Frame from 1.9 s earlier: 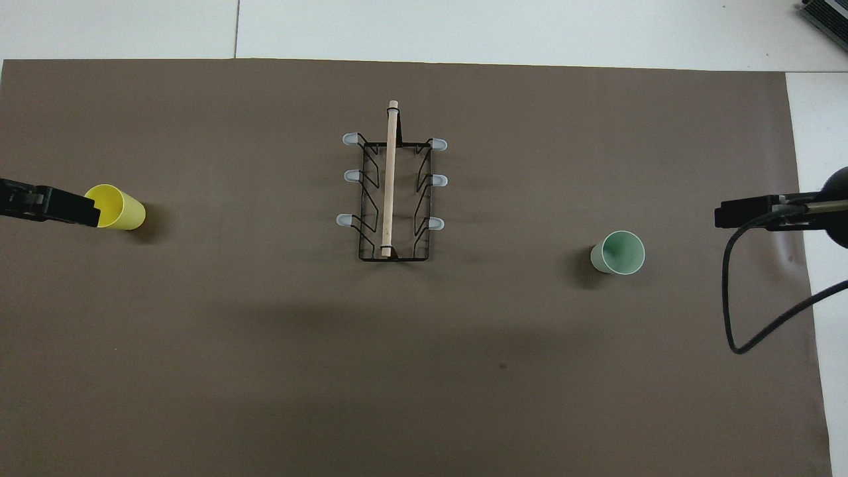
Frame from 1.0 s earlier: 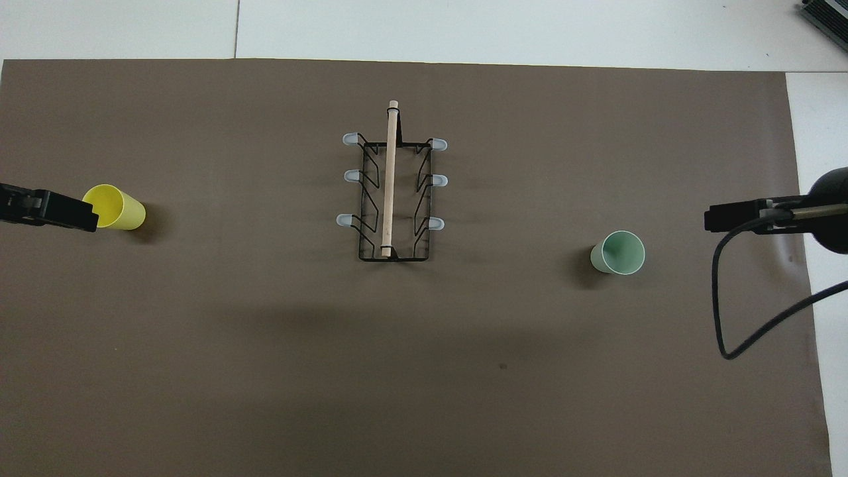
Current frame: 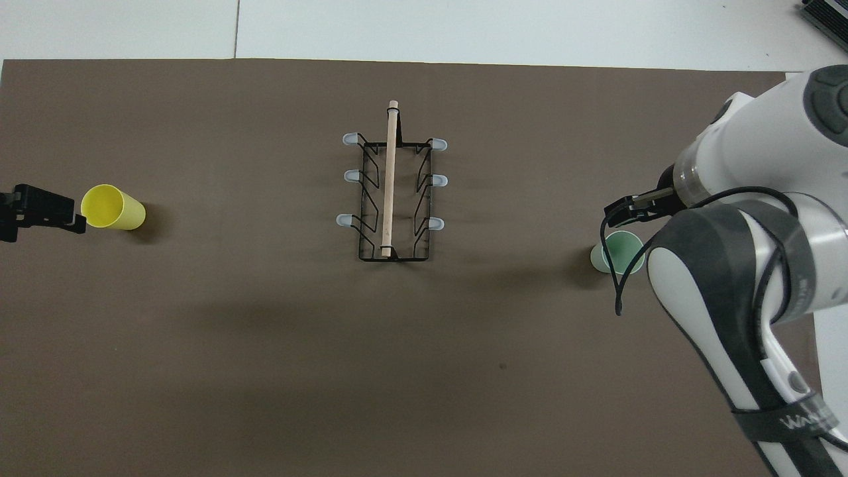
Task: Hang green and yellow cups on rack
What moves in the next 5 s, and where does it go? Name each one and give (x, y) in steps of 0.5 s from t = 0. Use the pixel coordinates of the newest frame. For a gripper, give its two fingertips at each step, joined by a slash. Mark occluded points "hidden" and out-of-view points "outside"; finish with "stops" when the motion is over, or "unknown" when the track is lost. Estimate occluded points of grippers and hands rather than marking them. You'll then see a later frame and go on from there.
yellow cup: (114, 208) (114, 208) (114, 208) (114, 208) (114, 208) (114, 208) (114, 208) (114, 208) (117, 198) (116, 175) (121, 147)
robot's left gripper: (78, 225)/(13, 233) (64, 191)/(14, 218) (47, 171)/(12, 214) (47, 166)/(29, 214) (55, 185)/(53, 233) (70, 220)/(83, 263) (80, 203)/(105, 241) (96, 195)/(122, 231) (115, 188)/(140, 224) (123, 166)/(140, 196) (121, 123)/(131, 161)
robot's right gripper: (680, 206)/(619, 218) (649, 228)/(599, 257) (651, 227)/(617, 271) (631, 211)/(633, 266) (593, 223)/(604, 271) (587, 229)/(600, 275) (591, 243)/(604, 288) (589, 238)/(606, 282) (599, 235)/(617, 277) (608, 231)/(626, 273) (614, 235)/(626, 265)

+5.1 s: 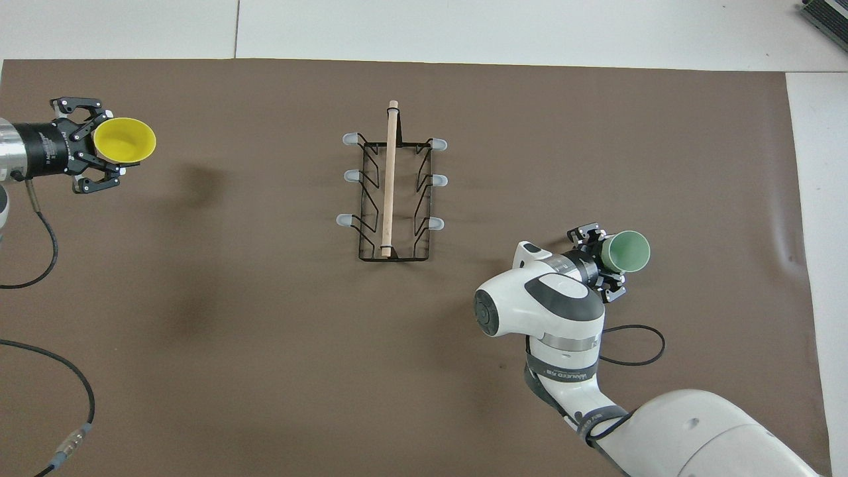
yellow cup: (125, 140) (172, 153) (217, 173) (264, 181) (280, 181) (295, 184) (314, 198) (333, 211) (344, 221) hidden (350, 223)
green cup: (625, 252) (624, 252) (632, 252) hidden (551, 256) (492, 247) (500, 242) (509, 237) (499, 232) (477, 230) (446, 225)
robot's left gripper: (130, 121)/(136, 159) (174, 126)/(161, 164) (228, 147)/(204, 180) (267, 154)/(239, 183) (301, 163)/(268, 188) (316, 168)/(282, 190) (341, 188)/(306, 205) (355, 195)/(315, 212) (363, 190)/(313, 211) (338, 151)/(283, 174) (285, 131)/(225, 146)
robot's right gripper: (614, 234)/(626, 263) (612, 233)/(618, 264) (609, 237)/(608, 272) (574, 244)/(564, 280) (535, 236)/(521, 274) (486, 228)/(476, 268) (495, 209)/(487, 250) (492, 216)/(484, 262) (484, 205)/(470, 251) (444, 210)/(428, 253) (435, 200)/(419, 238)

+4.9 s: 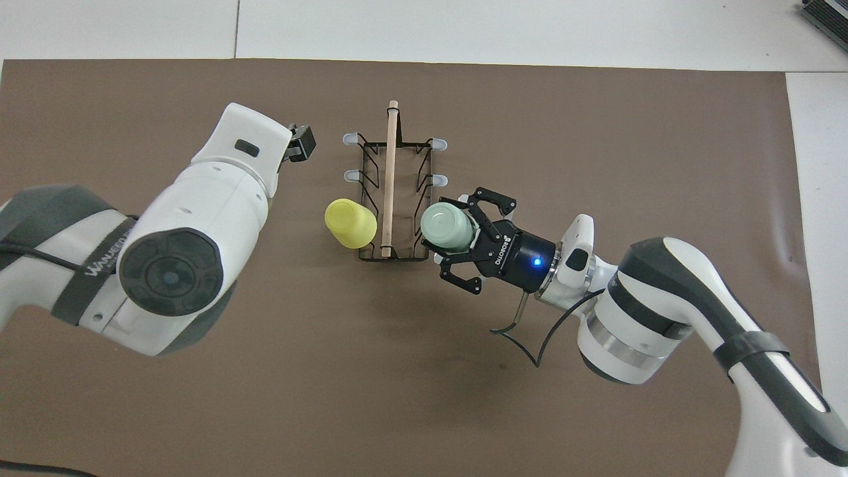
green cup: (448, 227) (433, 217) (426, 223) (431, 233) stops
robot's left gripper: (291, 130)/(232, 147) (215, 144)/(148, 141) (155, 175)/(88, 167) (113, 184)/(44, 177) (97, 209)/(28, 204) (107, 214)/(38, 207) (105, 216)/(35, 209) (108, 216)/(37, 210) (109, 217)/(38, 211) (107, 217)/(36, 211) (102, 217)/(31, 211)
robot's right gripper: (437, 203)/(420, 242) (419, 194)/(404, 231) (417, 200)/(402, 235) (421, 213)/(407, 247) (431, 211)/(412, 257) (434, 210)/(413, 258) (457, 204)/(443, 257) (507, 202)/(499, 262) (599, 220)/(606, 283) (643, 252)/(659, 312) (645, 251)/(637, 305)

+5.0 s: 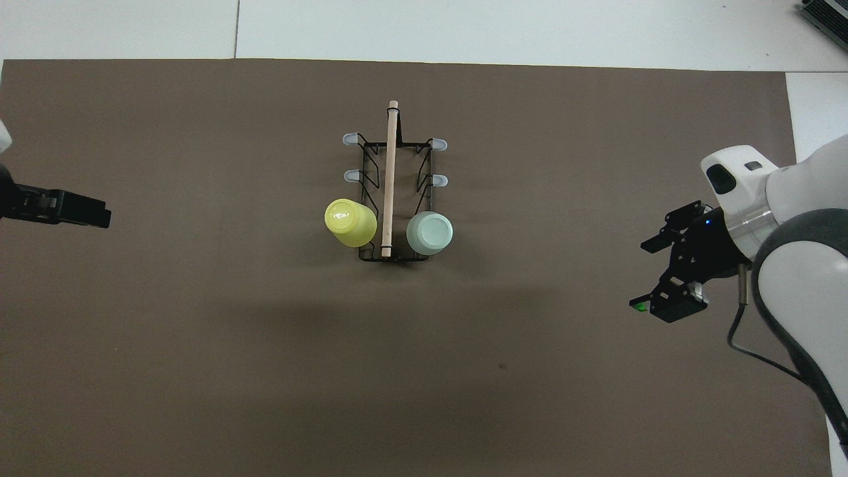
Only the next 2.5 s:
robot's left gripper: (102, 217)/(31, 211) (95, 234)/(23, 229) (88, 234)/(16, 230) (88, 234)/(15, 229) (83, 230)/(9, 226) (82, 233)/(8, 228)
robot's right gripper: (645, 251)/(637, 305) (664, 224)/(638, 269) (688, 213)/(648, 249) (692, 213)/(640, 236) (706, 211)/(650, 229) (713, 219)/(654, 230)

